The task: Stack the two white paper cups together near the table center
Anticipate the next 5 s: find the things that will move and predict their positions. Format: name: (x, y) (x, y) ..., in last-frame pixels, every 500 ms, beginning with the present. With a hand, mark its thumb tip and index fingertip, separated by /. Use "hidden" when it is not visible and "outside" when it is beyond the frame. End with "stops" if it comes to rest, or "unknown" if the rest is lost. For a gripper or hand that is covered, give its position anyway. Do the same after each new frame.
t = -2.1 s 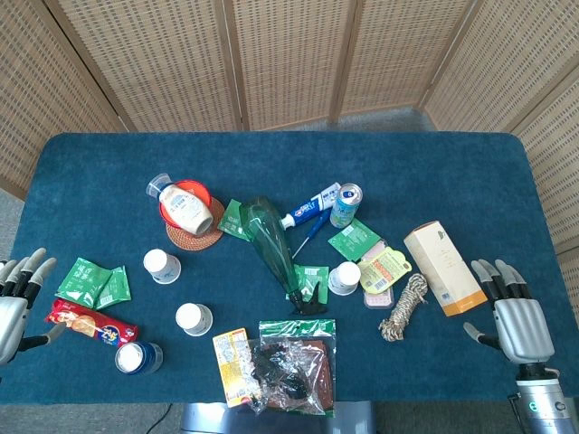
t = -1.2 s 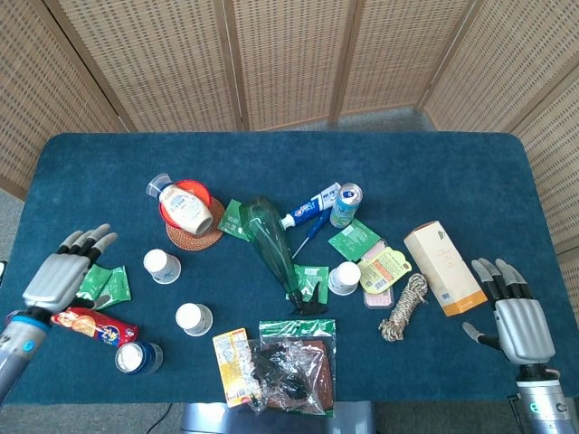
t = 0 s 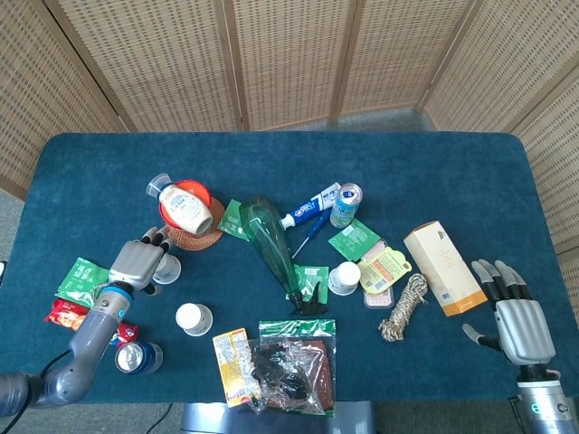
white paper cup: (162, 266) (159, 270) (164, 270) (174, 282) (183, 302) (186, 310) (185, 312) (191, 317) (194, 318) (193, 318) (195, 313)
left robot hand: (160, 289)/(172, 243) (159, 287)/(168, 252) (164, 286)/(172, 251) (172, 297)/(183, 261) (179, 316)/(194, 279) (182, 323)/(200, 286) (181, 325)/(200, 288) (183, 329)/(204, 295) (179, 333)/(209, 289) (177, 336)/(204, 294) (183, 330)/(206, 294)

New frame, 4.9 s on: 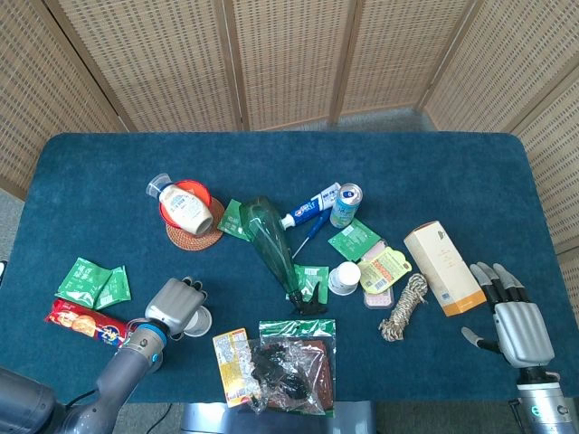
white paper cup: (193, 317) (203, 297) (217, 279) (227, 276) stops
white paper cup: (194, 319) (205, 298) (218, 280) (228, 277) stops
left robot hand: (181, 334)/(204, 298) (192, 315)/(211, 278) (206, 297)/(221, 260) (216, 292)/(230, 254) (220, 294)/(236, 250) (220, 304)/(243, 250) (207, 313)/(236, 252) (118, 315)/(128, 251) (80, 325)/(79, 264) (71, 327)/(71, 267) (77, 327)/(77, 267)
right robot hand: (462, 328)/(470, 265) (462, 329)/(470, 266) (461, 330)/(470, 266) (461, 330)/(469, 267) (460, 331)/(468, 268) (461, 331)/(469, 268) (463, 330)/(471, 267) (461, 331)/(469, 269) (451, 335)/(454, 274) (416, 330)/(408, 271) (364, 313)/(348, 256)

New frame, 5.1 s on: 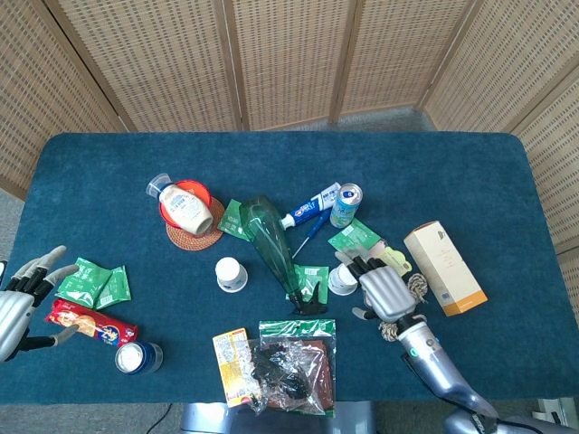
white paper cup: (344, 278) (344, 279) (346, 279) (340, 278) (307, 273) (272, 269) (250, 267) (231, 265) (227, 269) stops
right robot hand: (354, 309)/(336, 253) (346, 297)/(329, 251) (348, 292)/(339, 266) (342, 290)/(333, 265) (312, 284)/(301, 258) (279, 280)/(265, 254) (256, 279)/(241, 252) (236, 278)/(221, 250) (233, 282)/(215, 256) stops

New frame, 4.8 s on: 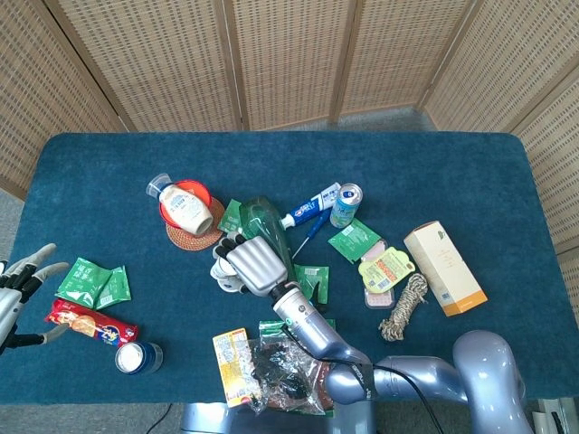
right robot hand: (233, 280)/(214, 253) (229, 283)/(211, 255) (231, 282)/(206, 247) (247, 278)/(222, 241) (258, 287)/(238, 254) (251, 293)/(231, 261) (247, 297)/(227, 265) (249, 299)/(229, 266) (283, 285)/(261, 241) (349, 279)/(335, 227) (430, 288)/(431, 234)

